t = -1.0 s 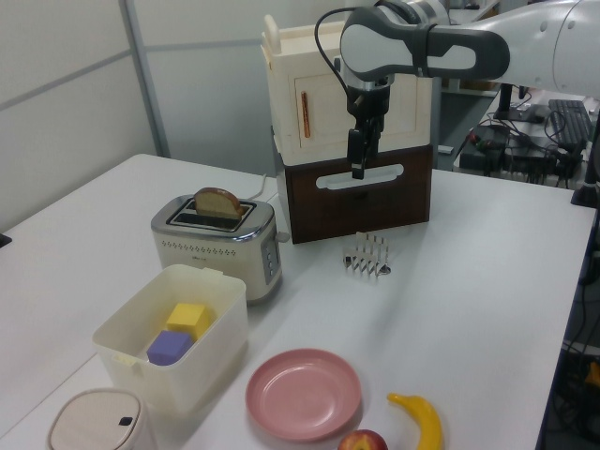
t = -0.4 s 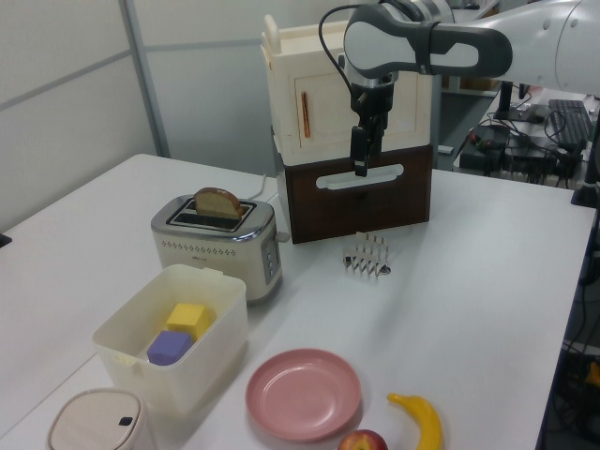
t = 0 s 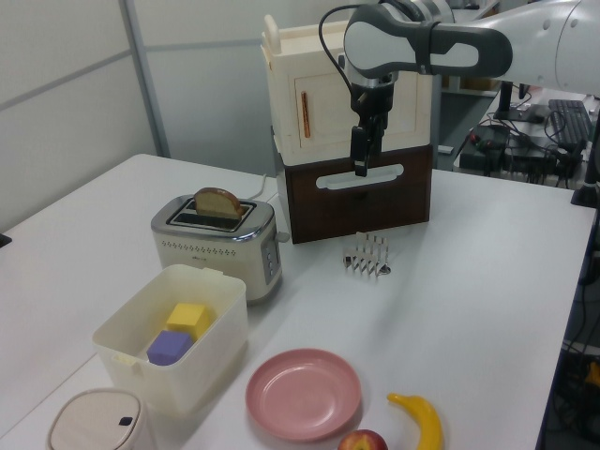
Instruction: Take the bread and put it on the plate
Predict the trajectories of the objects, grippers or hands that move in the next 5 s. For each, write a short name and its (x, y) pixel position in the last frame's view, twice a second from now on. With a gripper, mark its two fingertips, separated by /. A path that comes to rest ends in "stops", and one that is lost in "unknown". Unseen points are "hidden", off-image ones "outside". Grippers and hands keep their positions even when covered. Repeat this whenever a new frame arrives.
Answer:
gripper: (375, 155)/(362, 175) (375, 155)/(362, 175) (374, 157)/(360, 177) (373, 159)/(360, 179) (373, 160)/(360, 180) (369, 162)/(355, 183) (366, 169)/(349, 191) (327, 169)/(304, 186) (282, 178)/(253, 192) (249, 192)/(218, 204) (240, 197)/(212, 208)

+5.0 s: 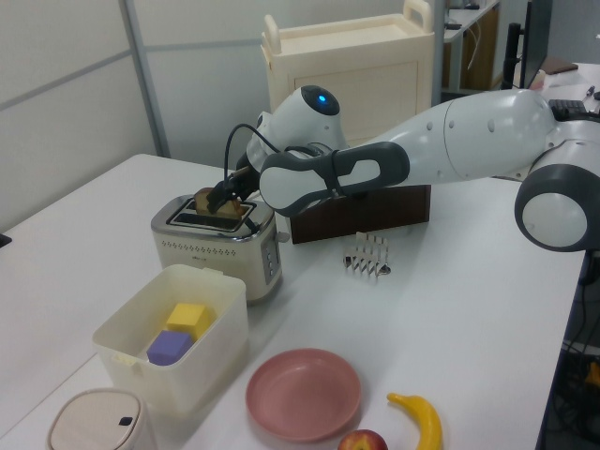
slice of bread: (219, 218) (219, 218) (218, 209) (213, 158) (247, 179) (281, 240) (286, 298) (279, 369) (289, 392) (305, 397) (312, 400)
gripper: (241, 197)/(212, 209) (230, 198)/(225, 200) (226, 187)/(223, 189) (219, 128)/(216, 128) (249, 144)/(246, 145) (277, 203)/(275, 204) (275, 259)/(273, 261) (261, 331)/(259, 333) (268, 355)/(265, 359) (301, 328)/(296, 337) (314, 258)/(298, 285)

